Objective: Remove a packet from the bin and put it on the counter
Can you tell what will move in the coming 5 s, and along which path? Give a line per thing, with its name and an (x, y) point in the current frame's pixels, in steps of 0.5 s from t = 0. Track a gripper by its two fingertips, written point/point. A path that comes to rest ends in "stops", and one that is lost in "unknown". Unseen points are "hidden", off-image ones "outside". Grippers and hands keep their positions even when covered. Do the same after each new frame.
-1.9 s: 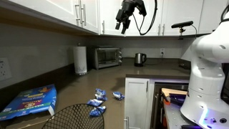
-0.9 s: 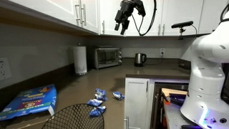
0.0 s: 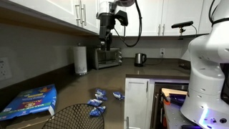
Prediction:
black wire basket: (74, 123) (74, 123) (74, 123) (74, 123) (74, 123) (74, 121) (75, 118) (75, 116) (76, 114) (77, 112) (77, 112)
gripper: (108, 51)/(103, 50) (102, 60)/(98, 62) (104, 67)/(101, 70) (95, 85)/(93, 94) (75, 98)/(66, 109) (73, 119)/outside (82, 116)/outside (83, 112)/outside (83, 106)/(80, 124) (84, 97)/(81, 113) (80, 101)/(76, 118)

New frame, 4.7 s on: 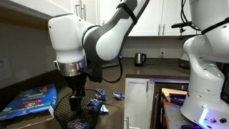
blue snack packet: (78, 125) (79, 127) (79, 127) (79, 127) hidden hidden hidden hidden (78, 116) (81, 100) (87, 87)
gripper: (83, 96)/(79, 112) (79, 107)/(74, 125) (80, 110)/(75, 127) (79, 114)/(74, 128) (83, 120)/outside outside outside outside (79, 121)/(78, 122) (80, 98)/(80, 99) (87, 87)/(87, 87)

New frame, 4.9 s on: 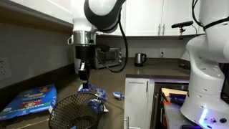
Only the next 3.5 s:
blue snack packet: (86, 88) (94, 83) (95, 81) (95, 78) (97, 86) (99, 91) stops
gripper: (86, 88)/(86, 88) (95, 82)/(95, 83) (97, 77)/(97, 77) (97, 76)/(96, 76) (97, 85)/(97, 86) (99, 89)/(96, 92) (100, 80)/(93, 85) (104, 76)/(97, 81)

